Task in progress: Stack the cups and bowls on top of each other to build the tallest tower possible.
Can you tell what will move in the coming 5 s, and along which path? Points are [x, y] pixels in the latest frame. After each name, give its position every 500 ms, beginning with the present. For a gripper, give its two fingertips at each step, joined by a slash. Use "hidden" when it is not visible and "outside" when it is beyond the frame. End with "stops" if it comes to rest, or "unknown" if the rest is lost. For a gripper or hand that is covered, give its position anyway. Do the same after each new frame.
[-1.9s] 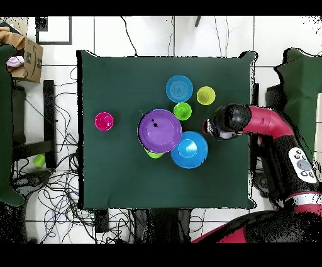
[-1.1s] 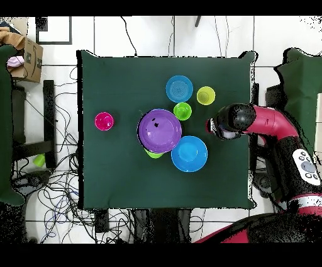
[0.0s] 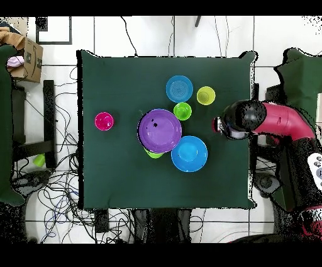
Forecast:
gripper: [219, 128]/[219, 128] [227, 129]/[227, 129] [223, 133]/[223, 133] [214, 132]/[214, 132] [197, 143]/[197, 143] [185, 145]/[185, 145] [182, 144]/[182, 144] [173, 145]/[173, 145] [164, 146]/[164, 146] [164, 147]/[164, 147] [165, 149]/[165, 149]

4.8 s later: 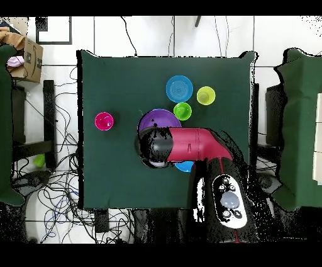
red cup: hidden hidden [166, 151] [164, 146] [161, 143] [161, 142] [164, 140] stops
gripper: [165, 149]/[165, 149] [160, 148]/[160, 148] [162, 146]/[162, 146] [160, 139]/[160, 139] [152, 138]/[152, 138] [155, 137]/[155, 137] [156, 135]/[156, 135] stops

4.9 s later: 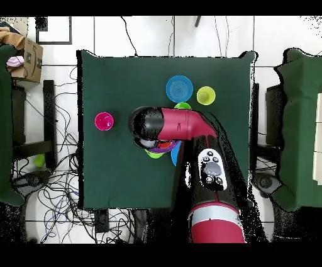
red cup: [163, 139] [159, 138] [158, 135] [160, 133] [160, 132] [160, 132] [162, 133] stops
gripper: [155, 135]/[155, 135] [152, 134]/[152, 134] [152, 130]/[152, 130] [153, 128]/[153, 128] [154, 127]/[154, 127] [154, 127]/[154, 127] [154, 129]/[154, 129] [154, 131]/[154, 131] [154, 132]/[154, 132] [149, 135]/[159, 138] [149, 136]/[159, 139]

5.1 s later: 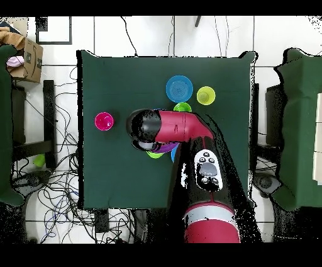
gripper: [149, 136]/[159, 139] [152, 133]/[162, 137] [163, 122]/[174, 126] [180, 109]/[190, 114] [180, 106]/[190, 111] [173, 97]/[182, 101] [173, 88]/[183, 92] [174, 79]/[184, 83] [176, 75]/[186, 79] [177, 76]/[186, 81] [181, 77]/[190, 82]

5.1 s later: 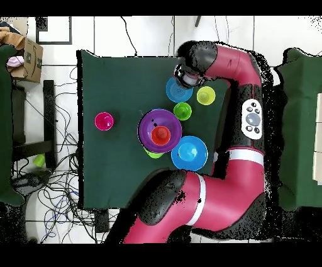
small blue bowl: [180, 89] [180, 89] [180, 89] [180, 89] [180, 89] [180, 89] [180, 89] [180, 90] [180, 90] [184, 88] [186, 89]
gripper: [184, 78]/[193, 82] [188, 81]/[198, 85] [183, 86]/[192, 89] [182, 89]/[191, 92] [182, 90]/[191, 92] [182, 89]/[191, 91] [183, 89]/[192, 92] [184, 87]/[193, 90] [184, 88]/[193, 90] [185, 92]/[194, 95] [185, 96]/[194, 99]

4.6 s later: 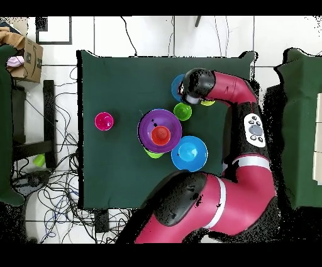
gripper: [185, 92]/[194, 95] [185, 96]/[194, 99] [183, 99]/[192, 101] [186, 95]/[195, 98] [186, 95]/[195, 98] [185, 97]/[193, 100] [184, 98]/[192, 101] [184, 98]/[193, 101] [184, 96]/[193, 98] stops

